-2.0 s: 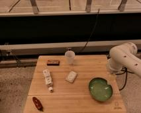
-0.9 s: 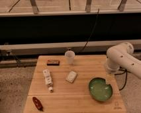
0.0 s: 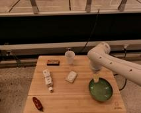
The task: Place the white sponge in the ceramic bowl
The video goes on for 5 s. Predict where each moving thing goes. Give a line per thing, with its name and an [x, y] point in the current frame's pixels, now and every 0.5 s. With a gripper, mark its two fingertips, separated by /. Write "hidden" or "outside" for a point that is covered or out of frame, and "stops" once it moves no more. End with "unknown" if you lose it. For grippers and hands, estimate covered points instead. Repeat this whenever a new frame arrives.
robot's right gripper: [96, 79]/[90, 65] [91, 79]/[84, 65] [87, 79]/[79, 66] [84, 79]/[75, 67] [81, 79]/[72, 69] [80, 80]/[70, 71] [78, 81]/[68, 72] [78, 81]/[67, 73] [78, 81]/[67, 74] stops

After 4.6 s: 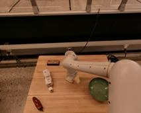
white sponge: [72, 77] [72, 77] [72, 77] [72, 77] [72, 77] [74, 78] [76, 75] [80, 74] [85, 75] [90, 77] [93, 79]
robot's right gripper: [77, 81]/[66, 74] [77, 81]/[66, 75] [77, 81]/[66, 75] [76, 81]/[68, 76] [73, 79]/[70, 77] [72, 78]/[72, 77] [75, 75]/[74, 74] [79, 74]/[78, 74] [83, 76]/[82, 75] [89, 78]/[88, 77] [92, 79]/[91, 78]

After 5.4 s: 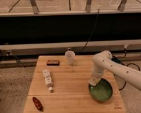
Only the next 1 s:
robot's right gripper: [94, 80]/[93, 79] [95, 81]/[94, 80] [98, 83]/[92, 79]

